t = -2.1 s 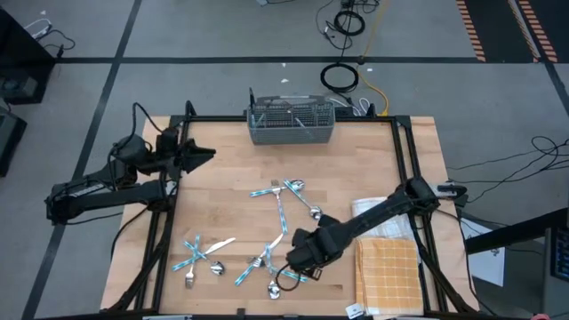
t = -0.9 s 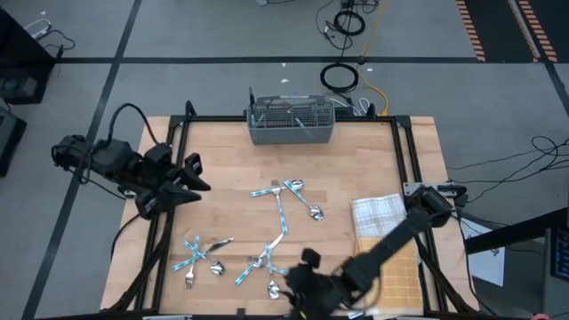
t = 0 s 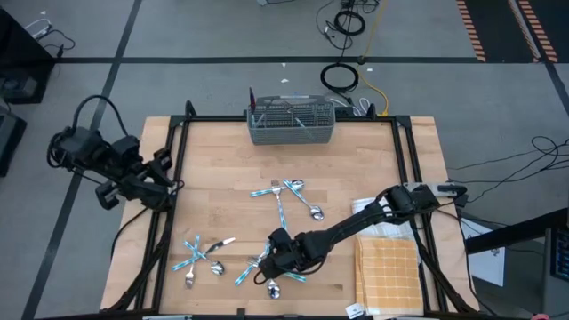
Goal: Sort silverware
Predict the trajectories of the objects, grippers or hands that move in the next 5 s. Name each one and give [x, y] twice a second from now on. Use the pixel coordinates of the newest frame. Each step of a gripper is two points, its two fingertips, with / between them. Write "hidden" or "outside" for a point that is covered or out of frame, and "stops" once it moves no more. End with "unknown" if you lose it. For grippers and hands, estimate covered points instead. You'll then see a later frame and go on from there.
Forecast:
spoon with blue checked handle: [271, 272] [271, 272] [271, 272] [272, 270] [280, 258] [289, 222] [320, 140] [328, 102] [328, 94] [351, 89] [373, 99]
robot's left gripper: [174, 186]/[163, 194] [171, 185]/[160, 193] [174, 182]/[164, 190] [175, 182]/[166, 190] [177, 181]/[167, 189] [181, 172]/[173, 181] [191, 153]/[189, 162] [194, 153]/[193, 163] [193, 147]/[194, 156] [192, 142]/[194, 151] [189, 136]/[192, 144]
robot's right gripper: [270, 259]/[278, 253] [267, 258]/[275, 252] [268, 257]/[275, 251] [268, 258]/[273, 255] [271, 257]/[271, 257] [285, 211]/[285, 211] [320, 127]/[320, 127] [333, 89]/[333, 89] [330, 90]/[330, 90] [346, 77]/[346, 77] [377, 97]/[377, 97]

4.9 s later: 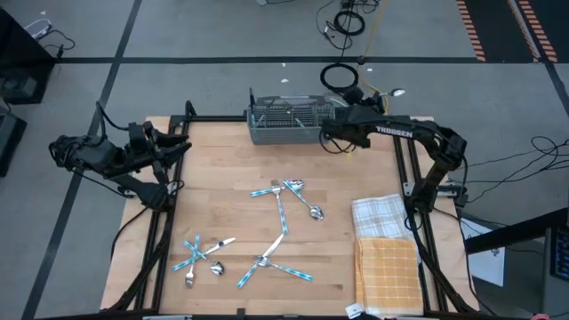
spoon with blue checked handle: [375, 99] [356, 98] [347, 94] [347, 91] [347, 93] [346, 95] [349, 104] [344, 110] [342, 113] [340, 116] hidden
robot's left gripper: [190, 136]/[192, 144] [192, 137]/[196, 145] [195, 143]/[198, 151] [199, 161]/[199, 169] [199, 160]/[199, 168] [199, 161]/[199, 170] [199, 164]/[199, 173] [198, 162]/[199, 171] [198, 160]/[199, 169] stops
robot's right gripper: [378, 95]/[378, 95] [354, 99]/[354, 99] [339, 93]/[339, 93] [347, 93]/[347, 93] [342, 94]/[342, 94] [339, 94]/[339, 94] [344, 104]/[344, 104] [335, 112]/[335, 112] [336, 118]/[336, 118] [337, 121]/[333, 119] [336, 122]/[329, 118]

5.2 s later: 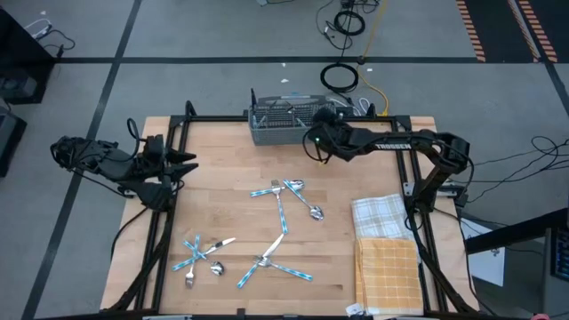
spoon with blue checked handle: hidden [336, 154] [336, 154] [336, 154] [336, 154] [336, 154] [337, 154] [341, 151] [334, 128] [322, 99] [327, 100]
robot's left gripper: [197, 156]/[199, 165] [197, 157]/[199, 165] [194, 149]/[197, 154] [195, 151]/[198, 156] [195, 151]/[198, 157] [195, 152]/[198, 157] [195, 152]/[198, 157] [194, 152]/[198, 157] [194, 151]/[197, 156] [193, 147]/[196, 153] [191, 143]/[195, 149]
robot's right gripper: [338, 120]/[332, 115] [355, 142]/[356, 134] [342, 162]/[350, 157] [333, 153]/[341, 151] [333, 156]/[341, 156] [333, 156]/[341, 157] [333, 163]/[338, 164] [338, 166]/[338, 166] [336, 125]/[336, 125] [313, 102]/[313, 102] [327, 101]/[327, 101]

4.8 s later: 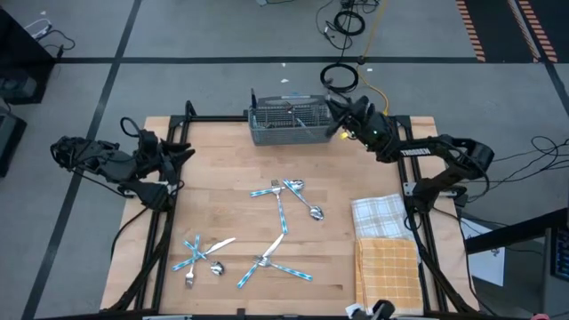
spoon with blue checked handle: [328, 99] [326, 102] [324, 106] [304, 116] stops
robot's left gripper: [192, 145]/[196, 151] [189, 141]/[194, 147] [189, 141]/[194, 147] [190, 141]/[194, 147] [192, 146]/[196, 152] [175, 144]/[168, 154] [182, 164]/[172, 174] [192, 172]/[181, 181] [185, 169]/[172, 178] [189, 170]/[181, 180] [203, 164]/[197, 173]
robot's right gripper: [327, 100]/[327, 100] [324, 102]/[324, 102] [321, 106]/[322, 106] [318, 110]/[323, 105] [316, 141]/[317, 135] [369, 190]/[363, 183] [392, 200]/[386, 191] [398, 195]/[391, 187] [392, 206]/[385, 198] [397, 211]/[392, 202] [393, 198]/[388, 190]

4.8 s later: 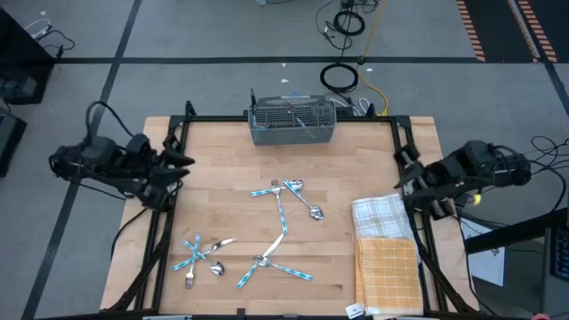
robot's left gripper: [196, 162]/[191, 172] [213, 159]/[210, 167] [217, 164]/[214, 171] [205, 163]/[200, 172] [205, 162]/[203, 170] [218, 170]/[217, 175] [220, 171]/[219, 176] [221, 172]/[220, 178] [222, 174]/[222, 180] stops
robot's right gripper: [398, 198]/[393, 190] [400, 196]/[395, 188] [377, 194]/[373, 187] [390, 198]/[387, 193] [384, 192]/[382, 188] [347, 193]/[346, 190] [316, 199]/[316, 195] [313, 212]/[315, 209] [308, 205]/[311, 199] [306, 200]/[311, 192] [305, 206]/[310, 198]

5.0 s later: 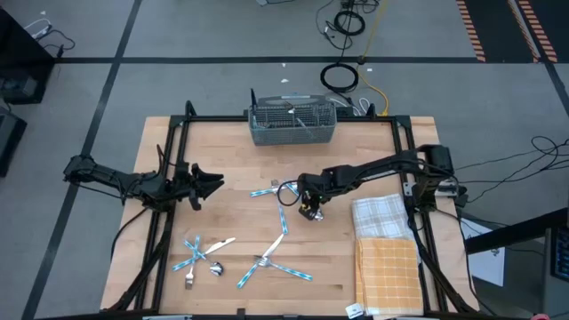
spoon with blue checked handle: [304, 200] [306, 197] [304, 197] [320, 166] [353, 145] [354, 129] [346, 113] [339, 101] [337, 102] [329, 102] [335, 98]
robot's left gripper: [224, 177]/[224, 183] [224, 177]/[224, 183] [224, 177]/[224, 183] [224, 177]/[224, 182] [220, 171]/[220, 176] [217, 166]/[216, 171] [218, 166]/[216, 171] [218, 166]/[217, 171] [218, 167]/[217, 172] [210, 162]/[206, 166] [185, 147]/[177, 151]
robot's right gripper: [305, 206]/[310, 198] [311, 206]/[312, 204] [308, 204]/[308, 204] [317, 174]/[317, 174] [360, 153]/[360, 153] [367, 113]/[367, 113] [358, 103]/[358, 103] [348, 99]/[348, 99] [349, 99]/[349, 99] [340, 99]/[340, 99] [346, 90]/[346, 90]

